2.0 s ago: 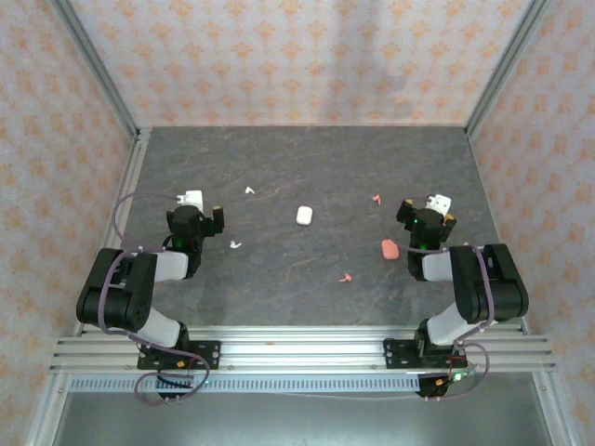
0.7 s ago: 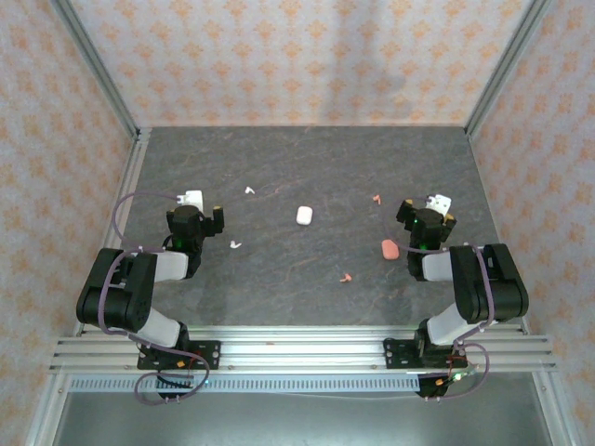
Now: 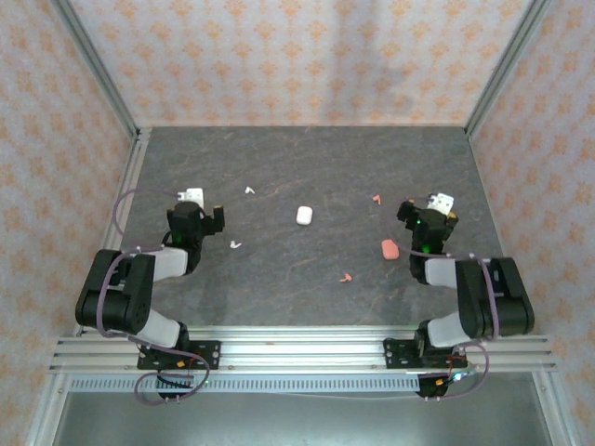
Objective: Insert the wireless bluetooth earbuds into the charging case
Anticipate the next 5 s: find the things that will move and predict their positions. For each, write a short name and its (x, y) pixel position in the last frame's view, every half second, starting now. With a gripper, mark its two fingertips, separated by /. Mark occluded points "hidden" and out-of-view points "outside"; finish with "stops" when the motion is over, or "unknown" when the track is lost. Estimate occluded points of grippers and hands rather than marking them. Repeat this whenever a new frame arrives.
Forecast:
pink charging case: (390, 249) (390, 249) (390, 249) (390, 249) (390, 249) hidden (327, 232) (311, 226) (308, 224) (303, 225) (295, 211)
robot's left gripper: (182, 208)/(215, 207) (182, 186)/(215, 181) (231, 231)/(262, 232) (238, 226)/(268, 229) (242, 230)/(272, 232) (246, 222)/(276, 224) (260, 229)/(285, 225) (280, 230)/(300, 225) (296, 228)/(307, 224) (297, 227)/(300, 225) (288, 220)/(291, 218)
robot's right gripper: (413, 200)/(444, 212) (415, 188)/(445, 205) (389, 237)/(417, 248) (383, 249)/(408, 253) (380, 252)/(396, 253) (375, 244)/(386, 243) (328, 242)/(337, 237) (309, 235)/(318, 228) (304, 237)/(312, 230) (299, 238)/(312, 227) (306, 218)/(327, 211)

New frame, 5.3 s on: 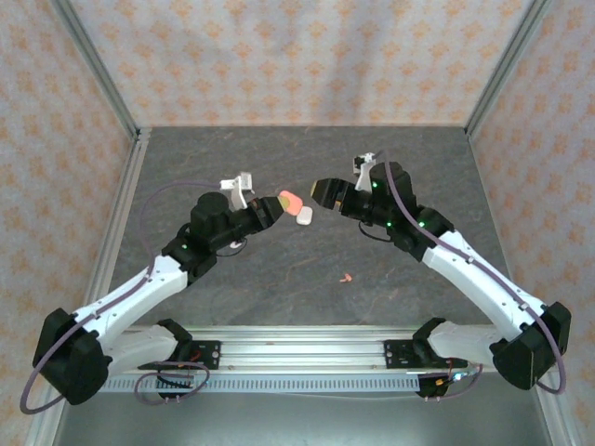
pink charging case: (290, 203) (286, 191) (284, 181) (283, 180) (292, 191) (300, 205) (299, 202) (297, 193) (296, 195) (296, 196) (287, 205)
robot's left gripper: (284, 203)/(286, 202) (277, 188)/(278, 186) (277, 182)/(278, 181) (278, 182)/(279, 180) (275, 197)/(286, 197) (256, 213)/(272, 226) (280, 205)/(289, 213) (292, 200)/(296, 204) (291, 199)/(294, 203) (292, 199)/(294, 201) (278, 207)/(281, 209)
robot's right gripper: (314, 189)/(332, 195) (298, 170)/(302, 180) (291, 170)/(293, 177) (286, 177)/(287, 180) (294, 187)/(297, 187) (306, 204)/(309, 201) (302, 196)/(303, 194) (301, 191)/(302, 189) (300, 191)/(301, 190) (299, 194)/(300, 192) (297, 200)/(299, 196)

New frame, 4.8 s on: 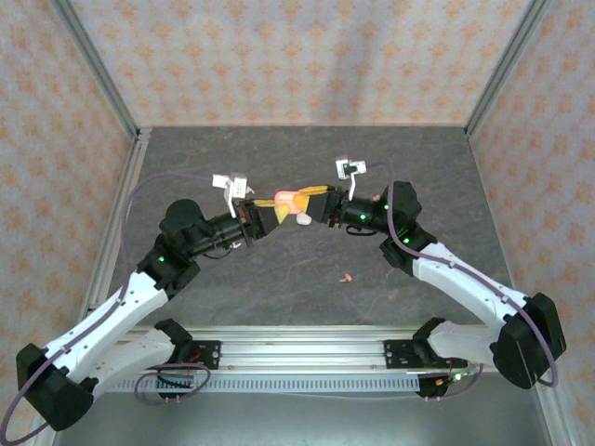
pink charging case: (289, 202) (285, 212) (285, 221) (283, 224) (280, 226) (278, 228) (278, 231) (278, 234) (275, 238) (268, 240) (271, 242)
robot's left gripper: (284, 205)/(286, 207) (278, 214)/(281, 217) (280, 224)/(282, 227) (278, 224)/(281, 227) (276, 226)/(278, 229) (272, 233)/(275, 235) (272, 234)/(275, 237) (272, 235)/(275, 238) (272, 245)/(274, 248) (261, 244)/(264, 248) (267, 249)/(270, 252)
robot's right gripper: (296, 198)/(298, 194) (298, 210)/(304, 206) (296, 216)/(305, 207) (287, 217)/(297, 208) (291, 208)/(304, 202) (328, 209)/(348, 212) (348, 259)/(363, 270) (343, 272)/(354, 279) (343, 275)/(352, 281) (346, 278)/(352, 281) (338, 268)/(343, 269)

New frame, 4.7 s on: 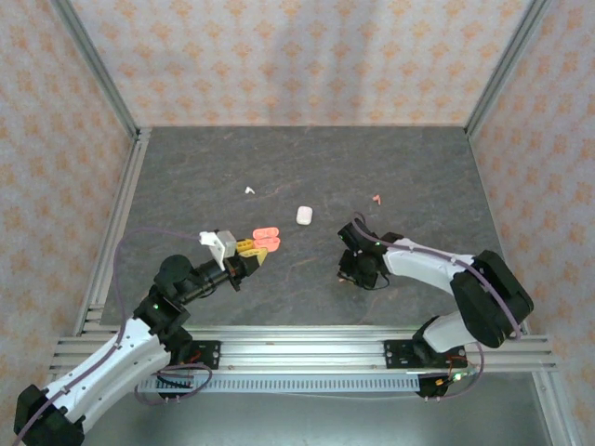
pink charging case: (266, 240) (273, 243) (273, 245) (273, 246) (273, 246) (274, 243) (276, 240) (284, 236) stops
pink earbud: (345, 278) (339, 276) (341, 275) (343, 275) (344, 277) (343, 267) hidden (300, 230) (299, 230) (296, 231) (292, 233)
robot's left gripper: (262, 245)/(264, 248) (268, 248)/(270, 251) (267, 250)/(269, 253) (267, 250)/(269, 253) (267, 251)/(270, 254) (268, 246)/(270, 249) (270, 244)/(272, 248) (279, 238)/(281, 242) stops
robot's right gripper: (344, 276)/(349, 278) (339, 273)/(344, 273) (338, 264)/(354, 263) (336, 271)/(352, 276) (339, 273)/(348, 276) (342, 266)/(346, 267) (338, 235)/(341, 236) (310, 224)/(311, 223) (303, 222)/(304, 221) (300, 224)/(301, 223) (299, 227)/(300, 226)

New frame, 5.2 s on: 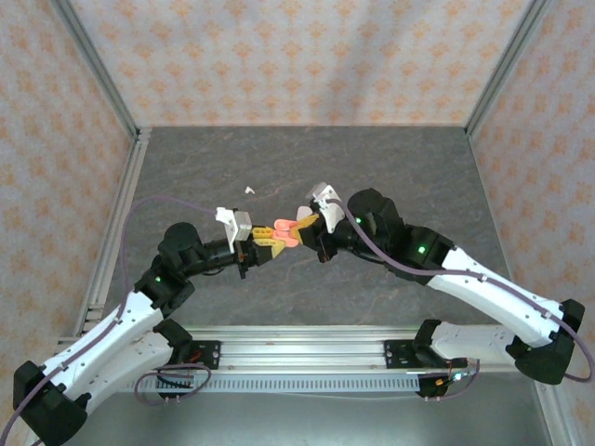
pink earbud: (291, 234) (291, 236) (287, 235) (282, 231) (284, 223) (281, 225) (281, 229) (282, 229) (294, 241) (294, 241) (293, 234)
robot's right gripper: (297, 228)/(298, 227) (294, 232)/(296, 230) (288, 234)/(296, 225) (284, 231)/(296, 220) (296, 216)/(309, 213) (287, 217)/(301, 217) (285, 223)/(297, 222) (284, 225)/(300, 226) (335, 200)/(353, 204) (361, 206)/(377, 211) (374, 186)/(387, 190)

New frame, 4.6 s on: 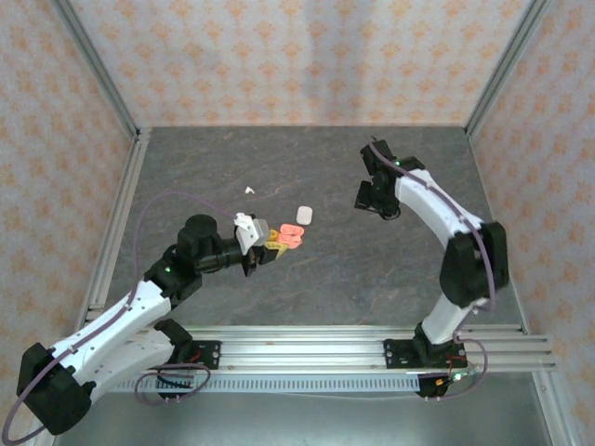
pink charging case: (290, 236) (289, 227) (290, 222) stops
pink earbud: (293, 241) (293, 232) (294, 227) stops
pink earbud: hidden hidden (377, 203) (369, 219) (351, 242) (340, 252) stops
robot's left gripper: (283, 239)/(285, 243) (281, 229)/(283, 233) (283, 226)/(286, 230) (286, 226)/(288, 230) (286, 225)/(288, 229) (283, 223)/(285, 227) (282, 225)/(285, 229) (284, 226)/(286, 230) stops
robot's right gripper: (363, 206)/(379, 210) (374, 185)/(387, 189) (371, 196)/(381, 199) (373, 211)/(377, 213) (345, 242)/(351, 245) (337, 232)/(349, 237) (335, 245)/(348, 247) (335, 251)/(347, 252) stops

